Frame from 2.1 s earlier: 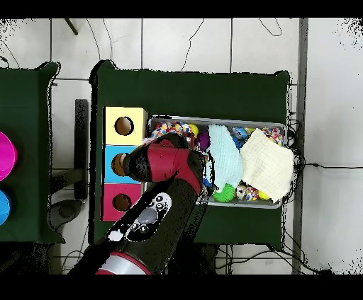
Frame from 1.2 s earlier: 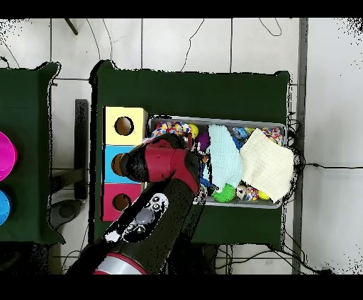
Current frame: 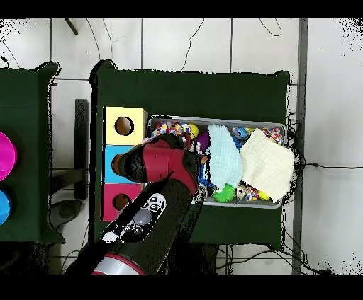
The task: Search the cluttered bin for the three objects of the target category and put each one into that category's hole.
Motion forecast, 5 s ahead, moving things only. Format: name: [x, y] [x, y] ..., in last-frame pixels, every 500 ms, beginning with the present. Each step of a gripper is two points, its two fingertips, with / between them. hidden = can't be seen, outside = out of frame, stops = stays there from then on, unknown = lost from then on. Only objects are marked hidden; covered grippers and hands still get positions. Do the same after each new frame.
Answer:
gripper: [190, 132]/[190, 132] [190, 132]/[190, 132] [190, 131]/[190, 131] [190, 131]/[190, 131] [190, 131]/[190, 131] [190, 131]/[190, 131] [190, 131]/[190, 131] [190, 131]/[190, 131] [190, 150]/[190, 150] [184, 177]/[184, 177] [180, 198]/[180, 198]

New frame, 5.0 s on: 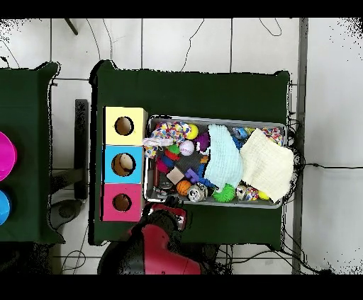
gripper: [179, 199]/[179, 199] [168, 223]/[168, 223] [186, 212]/[186, 212] [195, 190]/[195, 190] [194, 181]/[194, 181] [188, 177]/[188, 177] [185, 173]/[185, 173] [187, 169]/[187, 169] [187, 169]/[187, 169] [182, 165]/[182, 165] [179, 164]/[179, 164]

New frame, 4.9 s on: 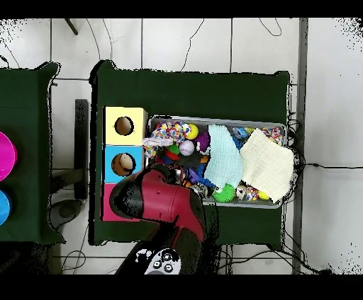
gripper: [179, 163]/[179, 163] [171, 162]/[171, 162] [163, 153]/[163, 153] [165, 152]/[165, 152] [171, 149]/[171, 149] [182, 148]/[182, 148] [184, 155]/[184, 155] [177, 158]/[177, 158] [169, 160]/[169, 160] [169, 160]/[169, 160] [186, 160]/[186, 160]

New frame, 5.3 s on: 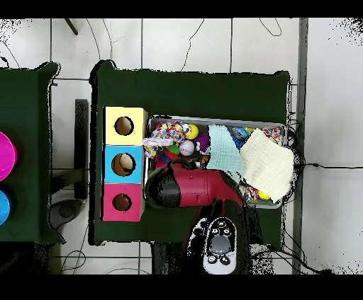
gripper: [193, 160]/[193, 160] [201, 160]/[201, 160] [202, 157]/[202, 157] [206, 157]/[206, 157] [212, 157]/[212, 157] [214, 158]/[215, 158] [210, 160]/[220, 156] [213, 164]/[223, 160] [221, 174]/[230, 170] [219, 172]/[229, 168] [212, 165]/[221, 161]

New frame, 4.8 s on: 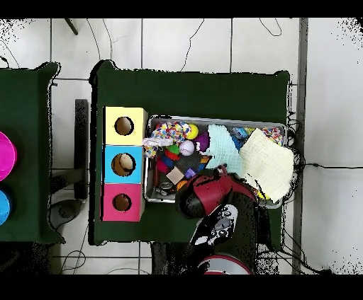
light blue cloth: [223, 157] [223, 157] [222, 157] [218, 158] [207, 161] [185, 161] [169, 164] stops
gripper: [216, 169]/[226, 165] [215, 163]/[215, 163] [214, 163]/[214, 163] [206, 164]/[206, 164] [194, 168]/[194, 168] [165, 171]/[165, 171] [145, 175]/[145, 175] [147, 178]/[147, 178] [147, 178]/[147, 178] [147, 177]/[147, 177] [149, 176]/[157, 171]

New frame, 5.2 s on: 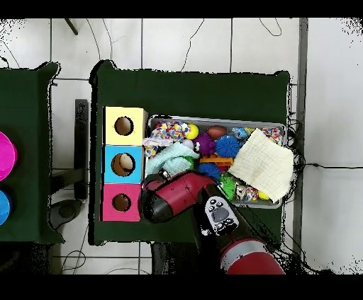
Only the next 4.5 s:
light blue cloth: [170, 163] [173, 164] [178, 164] [173, 167] stops
gripper: [150, 175]/[159, 169] [159, 180]/[168, 175] [177, 181]/[187, 177] [184, 170]/[194, 166] [198, 169]/[208, 165] [203, 171]/[213, 166] [201, 175]/[209, 169] [204, 178]/[211, 171] [213, 177]/[221, 171] [221, 176]/[230, 171]

